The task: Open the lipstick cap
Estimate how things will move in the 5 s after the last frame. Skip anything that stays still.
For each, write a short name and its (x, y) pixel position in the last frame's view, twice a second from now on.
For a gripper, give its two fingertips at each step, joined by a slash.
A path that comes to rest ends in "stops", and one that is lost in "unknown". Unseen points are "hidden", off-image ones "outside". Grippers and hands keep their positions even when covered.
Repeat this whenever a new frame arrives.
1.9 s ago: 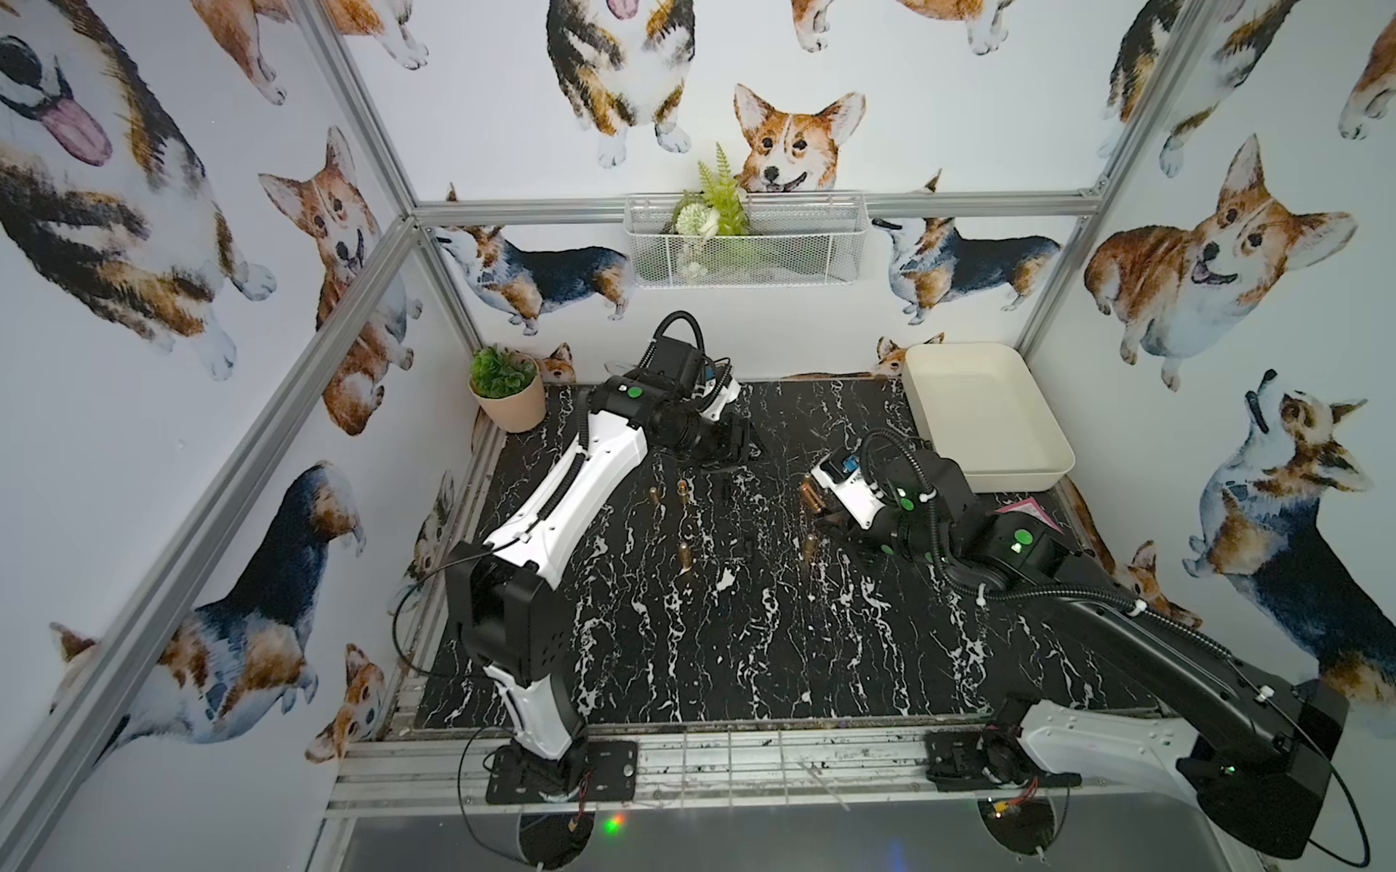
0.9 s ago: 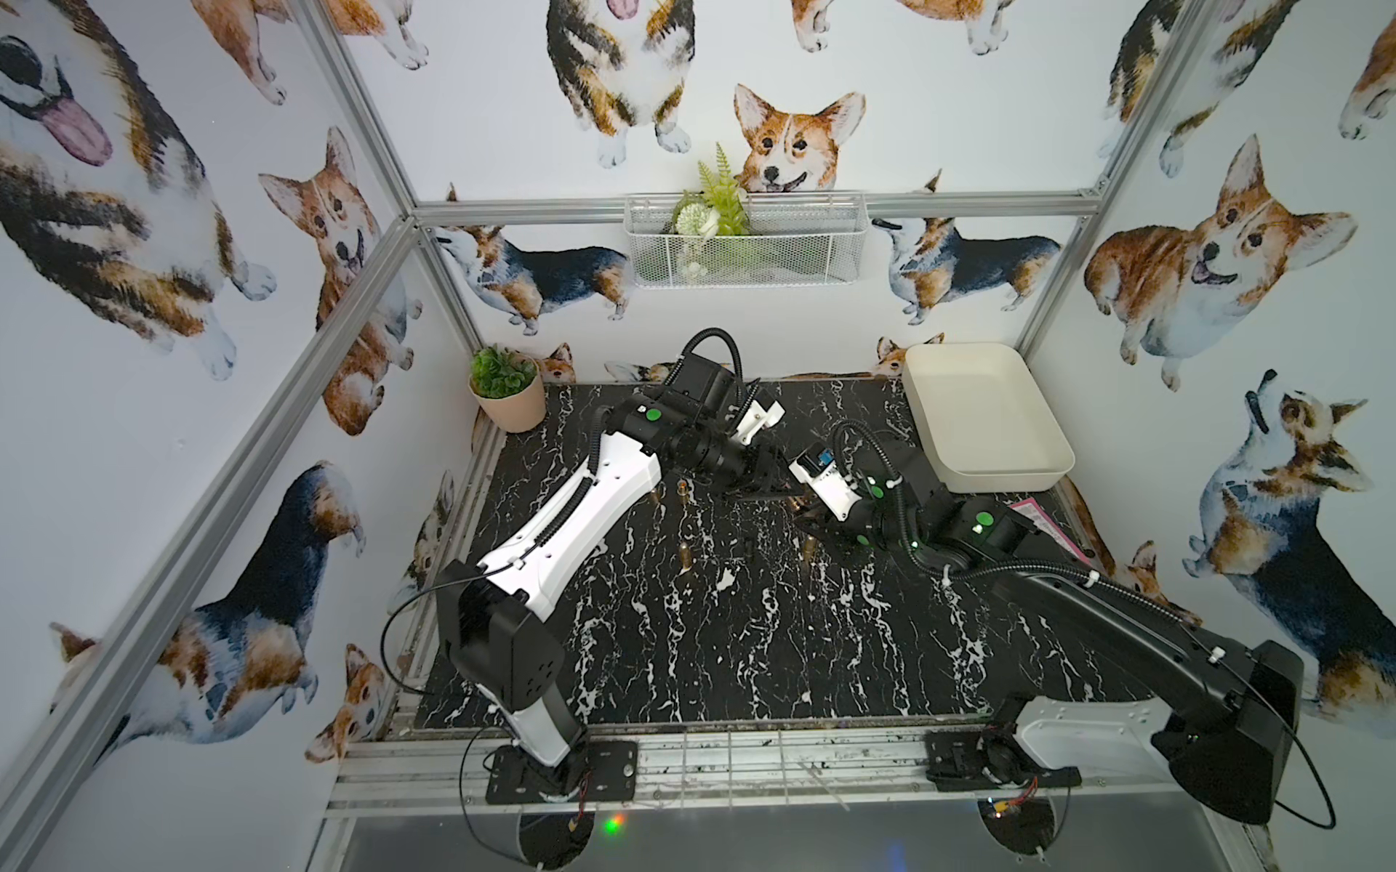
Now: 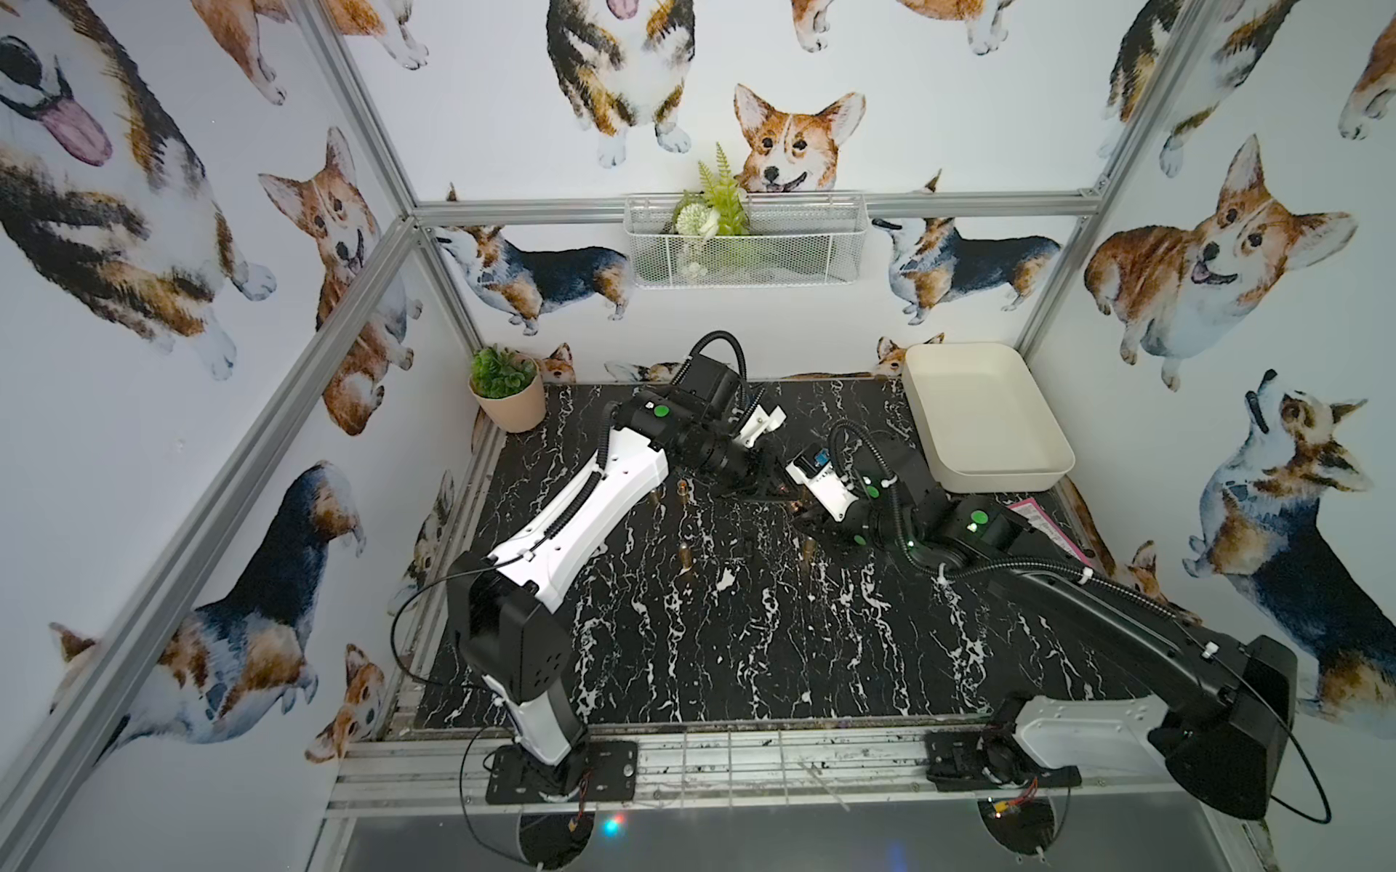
copper lipstick cap: (792, 495) (792, 495) (797, 486) (787, 472) (765, 460) (761, 465) (761, 475) stops
left gripper: (787, 495)/(796, 488) (787, 495)/(796, 488) (790, 482)/(799, 476) (779, 464)/(788, 460) (757, 454)/(768, 454) (755, 463)/(766, 463) (755, 473)/(768, 473) (754, 475)/(769, 475) (751, 471)/(771, 472) (756, 453)/(780, 455) (787, 452)/(811, 454)
right gripper: (792, 508)/(805, 497) (788, 513)/(809, 497) (797, 524)/(818, 505) (823, 530)/(841, 508) (857, 528)/(872, 506) (869, 527)/(885, 505) (875, 525)/(890, 504) (875, 525)/(890, 504) (873, 524)/(888, 503) (871, 519)/(887, 498) (882, 517)/(897, 497)

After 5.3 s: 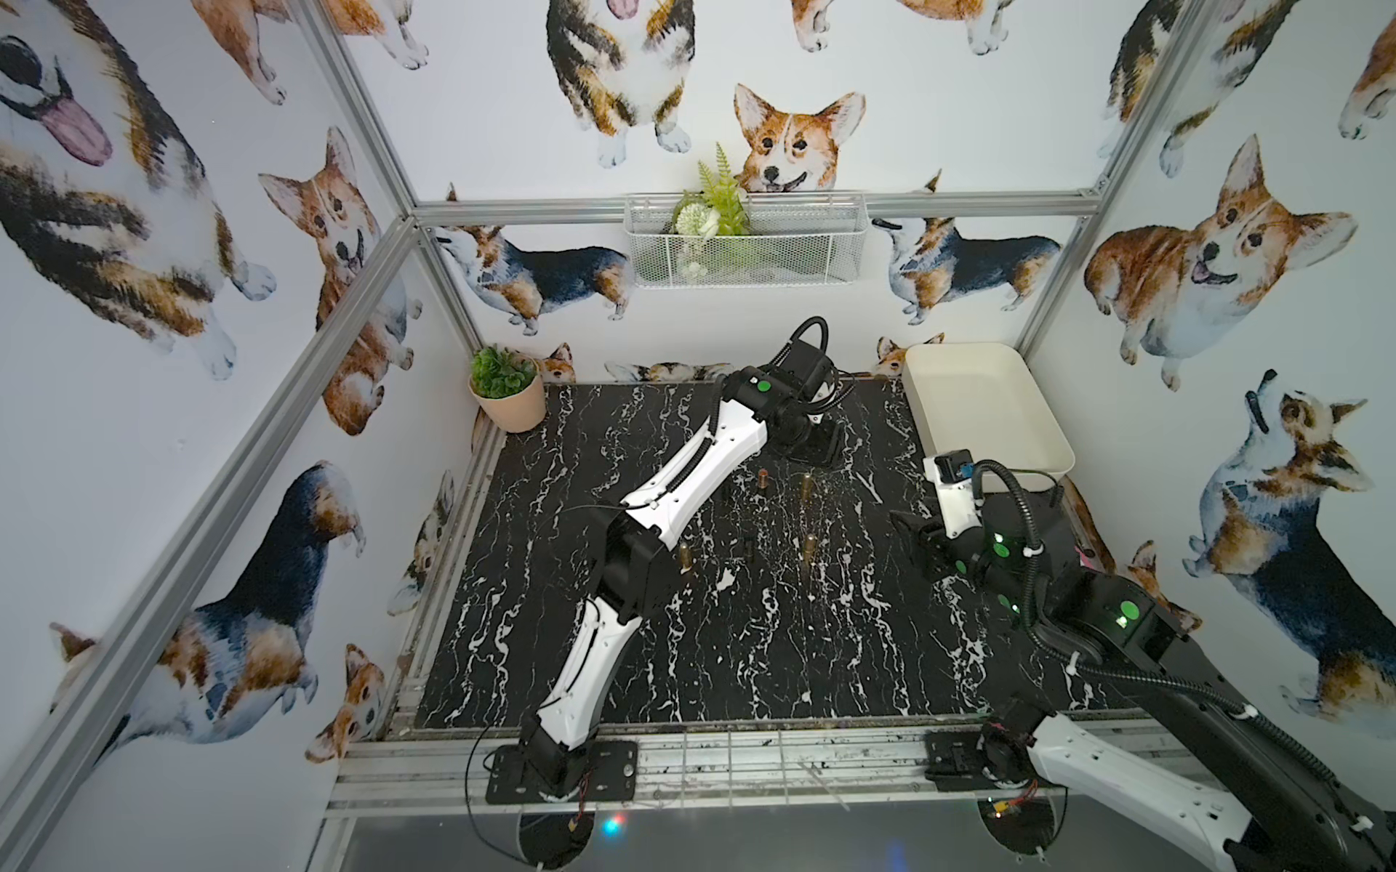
gold lipstick cap: (807, 486) (807, 486) (807, 486) (807, 486) (807, 486) (807, 486) (813, 483) (828, 476) (839, 484) stops
gold lipstick base: (805, 495) (805, 495) (805, 495) (805, 495) (805, 495) (805, 495) (810, 488) (824, 470) (832, 471) stops
left gripper: (814, 464)/(838, 467) (807, 474)/(831, 476) (800, 483)/(824, 485) (796, 490)/(818, 493) (798, 493)/(814, 495) (800, 493)/(811, 495) (806, 485)/(817, 486) (818, 466)/(829, 465) (826, 469)/(837, 464) stops
right gripper: (892, 519)/(907, 499) (891, 521)/(907, 502) (890, 524)/(906, 504) (890, 525)/(905, 506) (892, 526)/(907, 507) (890, 528)/(906, 508) (881, 527)/(897, 507) (865, 526)/(880, 504) (849, 516)/(865, 495) (835, 508)/(853, 490) (840, 501)/(851, 493)

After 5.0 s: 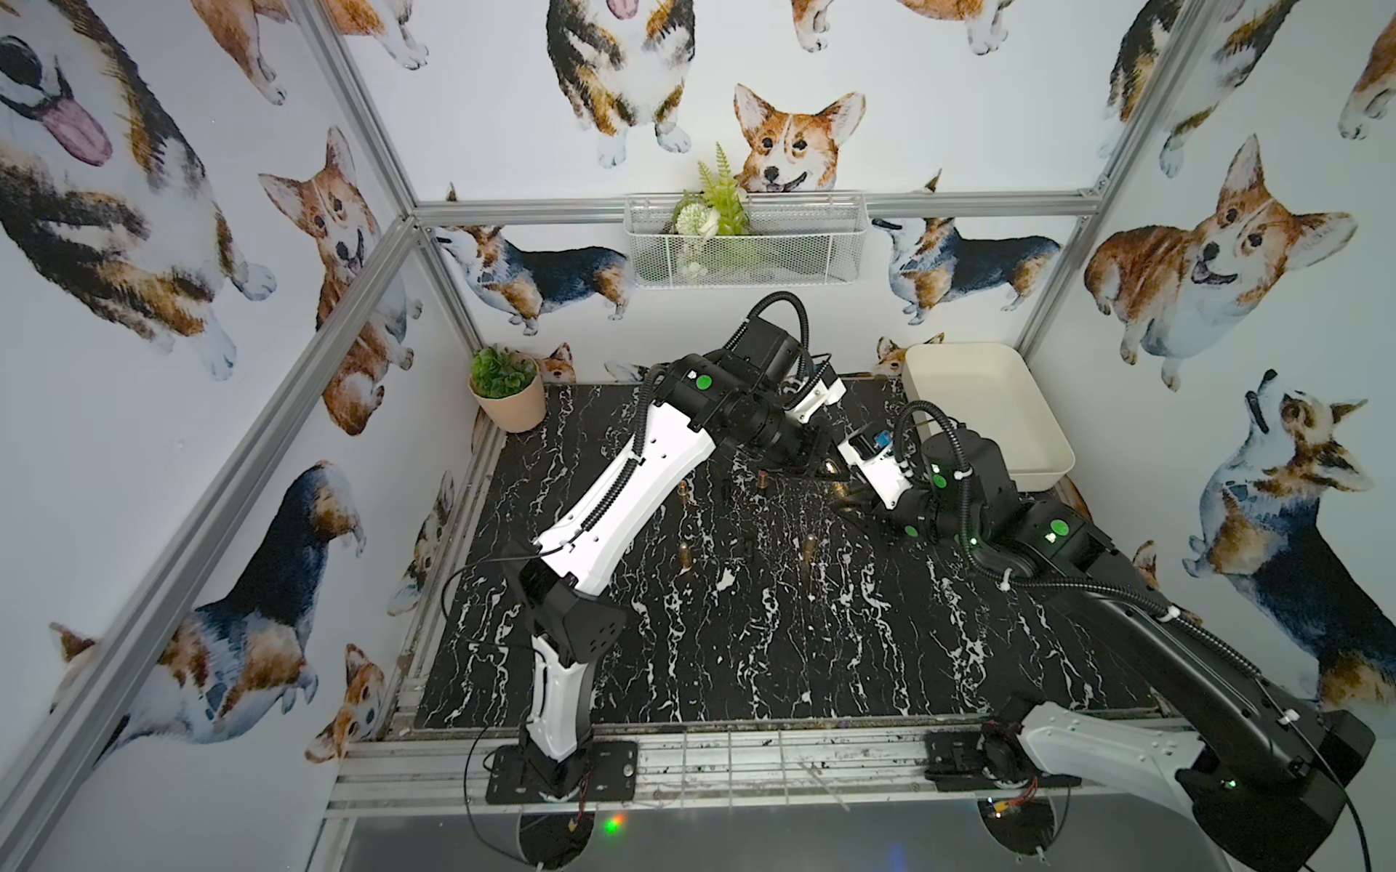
gold lipstick cap: (842, 493) (842, 488) (844, 505) (876, 503) (911, 497) (907, 498) (903, 499) (901, 499) (901, 499) (905, 495) (881, 490)
gold lipstick base: (835, 480) (833, 473) (820, 453) (808, 447) (815, 466) (808, 476) (802, 487) stops
left gripper: (829, 477)/(840, 471) (827, 471)/(838, 464) (814, 455)/(825, 448) (801, 446)/(812, 445) (810, 466)/(821, 466) (804, 476)/(815, 476) (798, 485)/(809, 487) (794, 490)/(805, 493) (789, 484)/(809, 488) (784, 462)/(807, 465) (785, 444)/(809, 437)
right gripper: (840, 501)/(851, 493) (842, 499)/(853, 493) (844, 517)/(855, 511) (874, 518)/(886, 511) (907, 512)/(920, 506) (904, 513)/(917, 507) (901, 514)/(914, 507) (899, 514)/(912, 508) (899, 514)/(912, 507) (902, 511)/(915, 504) (879, 505)/(892, 498)

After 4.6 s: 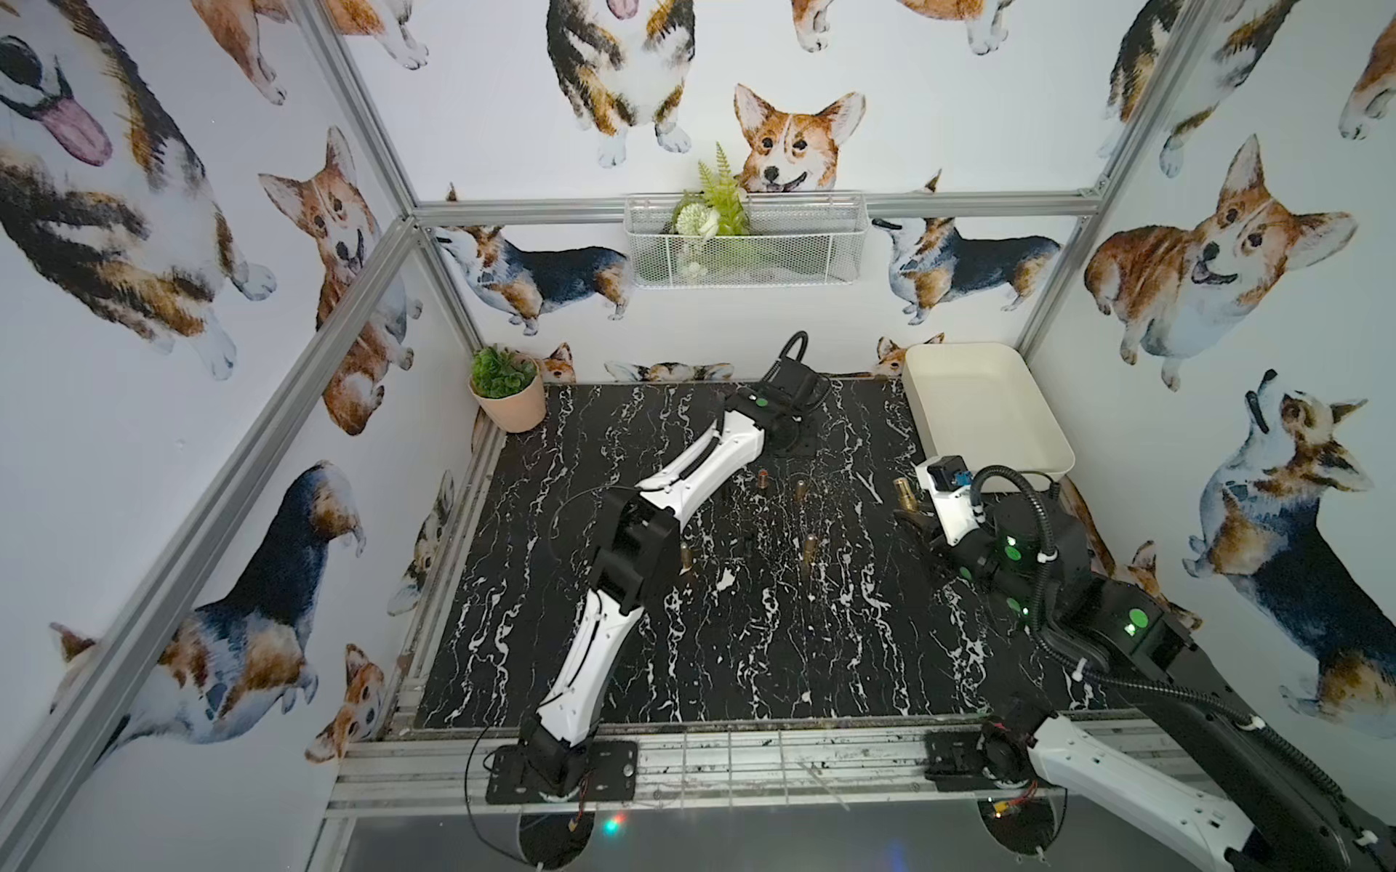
gold lipstick cap: (905, 495) (875, 488) (838, 488) (833, 485) (831, 485) (831, 486) (831, 486) (831, 486) (835, 484) (829, 460) (838, 467)
left gripper: (783, 458)/(807, 460) (785, 440)/(809, 432) (796, 447)/(816, 432) (813, 467)/(831, 455) (822, 477)/(838, 467) (824, 479)/(838, 470) (824, 480)/(836, 474) (824, 480)/(835, 475) (827, 475)/(838, 471) (818, 449)/(829, 445) (829, 458)/(840, 457)
right gripper: (903, 510)/(916, 504) (872, 504)/(886, 497) (838, 504)/(848, 497) (833, 500)/(844, 494) (831, 500)/(842, 493) (831, 501)/(842, 495) (829, 501)/(844, 495) (824, 506)/(848, 493) (831, 506)/(853, 490) (842, 508)/(862, 490) (896, 519)/(912, 500)

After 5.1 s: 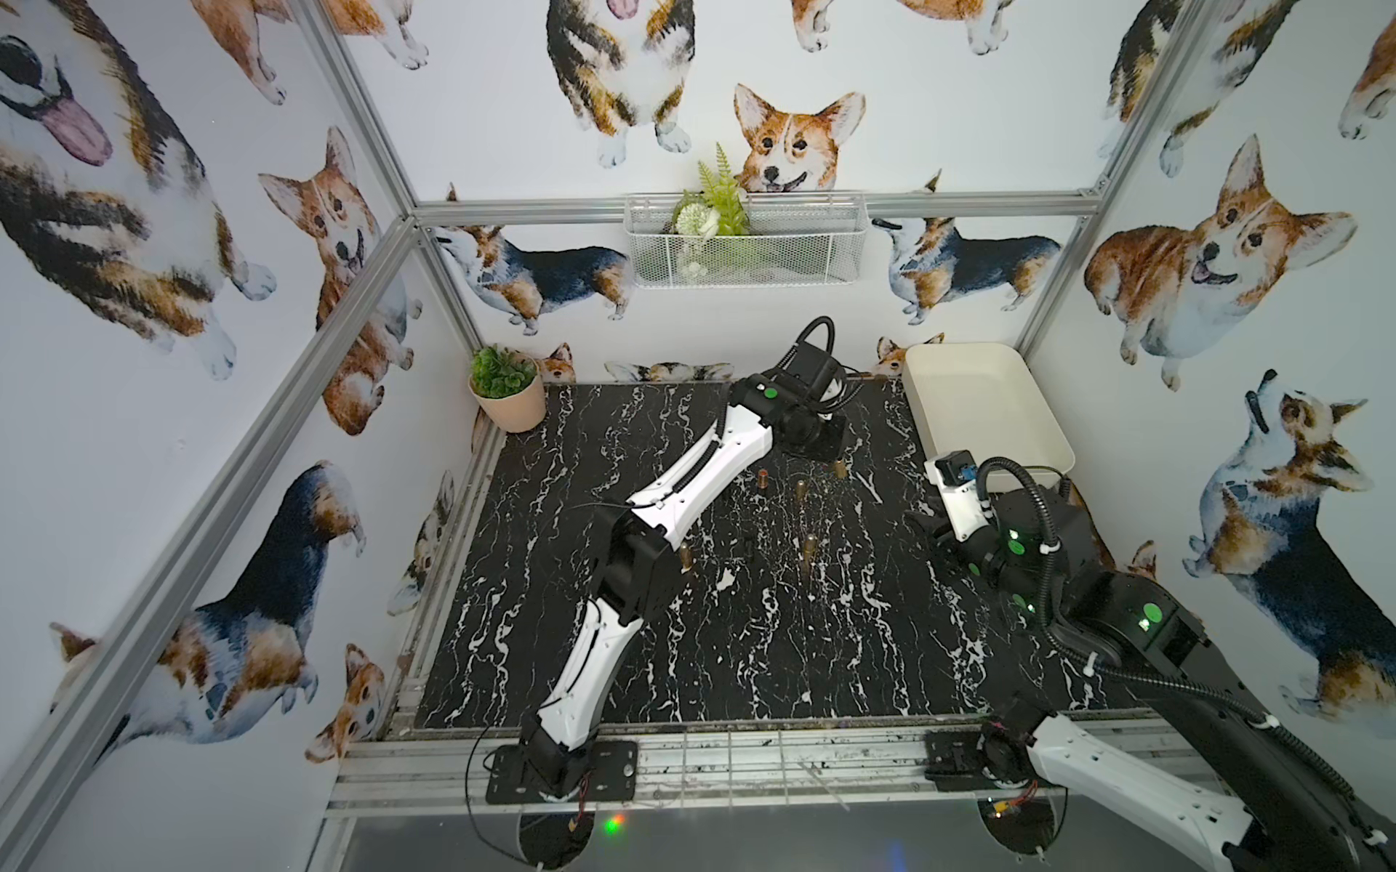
left gripper: (831, 460)/(842, 460) (832, 481)/(842, 483) (828, 485)/(839, 487) (825, 484)/(839, 487) (820, 481)/(840, 485) (805, 464)/(828, 467) (771, 463)/(796, 464) (692, 517)/(719, 516) (675, 548)/(703, 548) stops
right gripper: (907, 521)/(923, 501) (934, 529)/(951, 510) (941, 535)/(958, 518) (936, 536)/(954, 519) (930, 535)/(947, 517) (911, 526)/(929, 507) (879, 515)/(896, 496) (815, 508)/(833, 490) (802, 516)/(822, 499) stops

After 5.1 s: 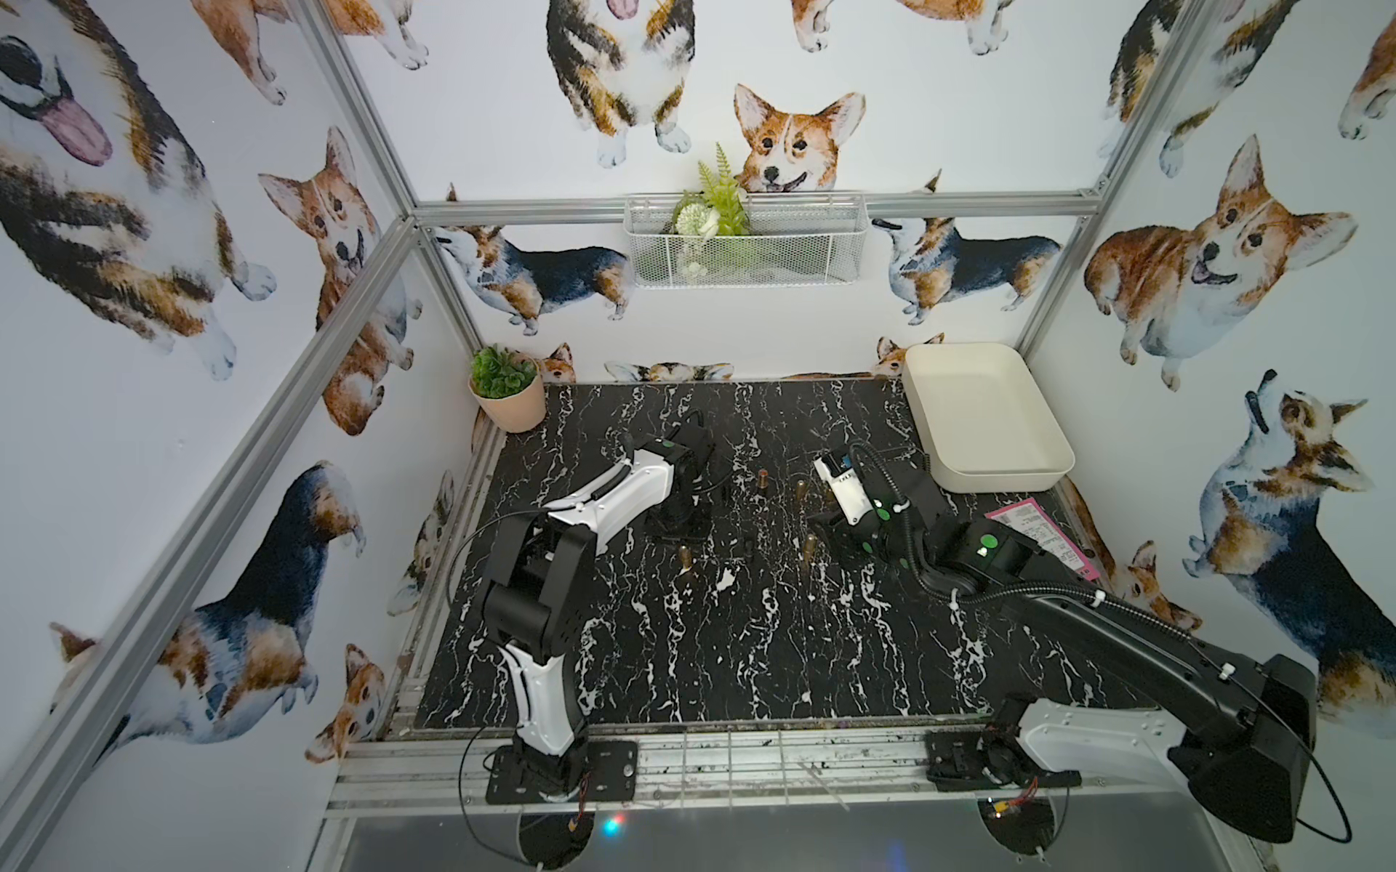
gold lipstick cap: (685, 556) (685, 556) (685, 556) (687, 543) (738, 528) (773, 525) (779, 532) (779, 530) (783, 536) (790, 523) (792, 521)
gold lipstick base: (685, 565) (685, 565) (685, 565) (685, 549) (730, 528) (761, 520) (768, 524) (768, 519) (746, 497) (674, 536) (651, 555)
left gripper: (674, 558)/(698, 558) (678, 560)/(691, 560) (678, 560)/(691, 560) (678, 541)/(691, 541) (722, 524)/(731, 519) (752, 519)/(759, 510) (760, 523)/(767, 514) (761, 519)/(770, 510) (737, 497)/(746, 490) (667, 536)/(681, 536) (645, 553)/(658, 553)
right gripper: (807, 523)/(827, 506) (807, 523)/(827, 506) (807, 523)/(827, 506) (809, 530)/(829, 510) (797, 542)/(814, 521) (784, 548)/(800, 528) (777, 545)/(790, 529) (779, 541)/(790, 532) (785, 549)/(796, 541) (792, 538)/(803, 530) (794, 536)/(805, 528)

